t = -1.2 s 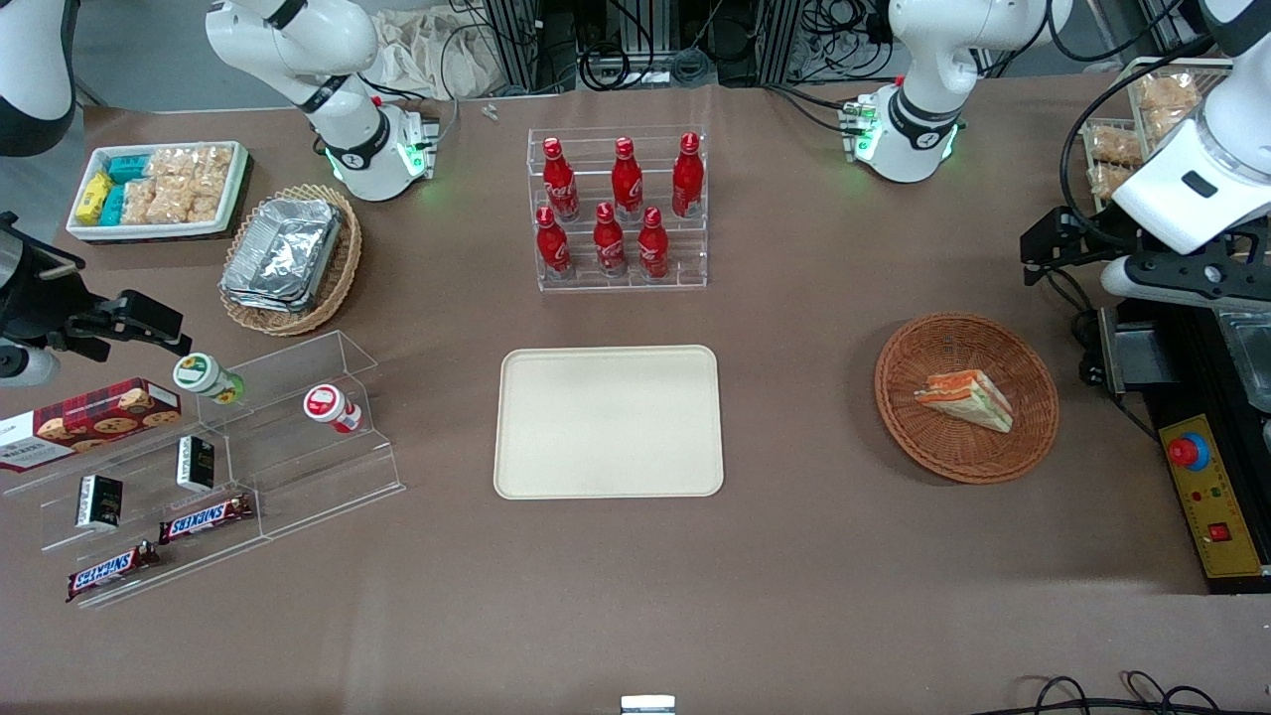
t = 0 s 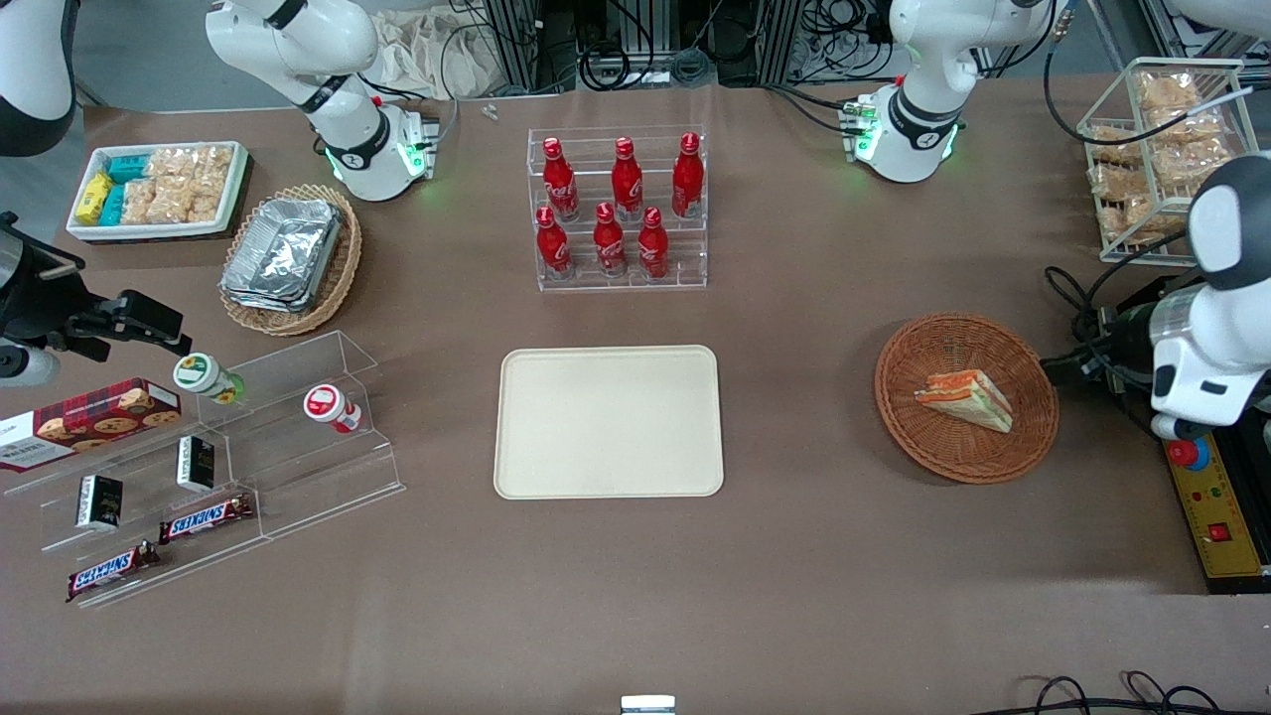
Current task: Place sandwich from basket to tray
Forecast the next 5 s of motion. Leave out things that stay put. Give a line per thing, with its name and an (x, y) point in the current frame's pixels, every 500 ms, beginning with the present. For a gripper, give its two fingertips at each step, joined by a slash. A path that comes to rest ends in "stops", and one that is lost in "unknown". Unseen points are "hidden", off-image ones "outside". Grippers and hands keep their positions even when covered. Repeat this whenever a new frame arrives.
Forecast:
triangular sandwich: (967, 399) (967, 399) (967, 399) (924, 388) (879, 377) (785, 389) (705, 416) hidden hidden (691, 421) (691, 421)
right gripper: (1098, 344)/(1096, 383) (1006, 381)/(996, 419) (984, 383)/(974, 417) (937, 374)/(930, 404) (890, 364)/(885, 392) (794, 387)/(778, 397) (715, 418)/(693, 420) (707, 421)/(677, 424) (744, 415)/(706, 420) (904, 395)/(867, 404) (1025, 377)/(991, 391)

